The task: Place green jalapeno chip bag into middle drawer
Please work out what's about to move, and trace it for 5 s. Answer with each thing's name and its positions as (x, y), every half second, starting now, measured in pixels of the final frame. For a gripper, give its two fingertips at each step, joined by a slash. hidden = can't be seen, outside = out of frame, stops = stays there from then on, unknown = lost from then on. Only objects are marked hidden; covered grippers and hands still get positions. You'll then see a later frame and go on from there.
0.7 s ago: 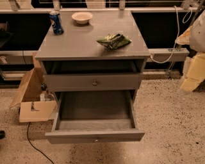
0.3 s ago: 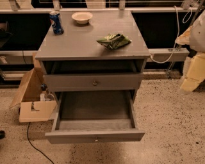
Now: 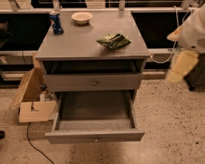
green jalapeno chip bag: (114, 41) (114, 41) (114, 41) (114, 41) (114, 41) (113, 41) (111, 42) (118, 50) (121, 60) (122, 68) (122, 76)
robot gripper with yellow fingers: (169, 83)/(168, 38) (146, 69)/(151, 30) (130, 60)/(138, 23) (119, 53)/(126, 19) (111, 48)/(116, 22) (111, 43)/(113, 33) (110, 40)/(111, 36) (120, 48)/(121, 43) (123, 58)/(125, 54) (123, 66)/(125, 61) (124, 75)/(125, 70)

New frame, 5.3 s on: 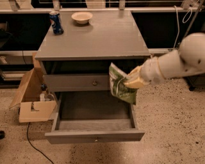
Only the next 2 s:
green jalapeno chip bag: (122, 85) (116, 103) (110, 113) (105, 117) (101, 119)
robot gripper with yellow fingers: (124, 84)/(125, 79) (117, 102)/(118, 98) (110, 112)/(111, 109) (105, 115)/(106, 112) (100, 117)/(101, 114)

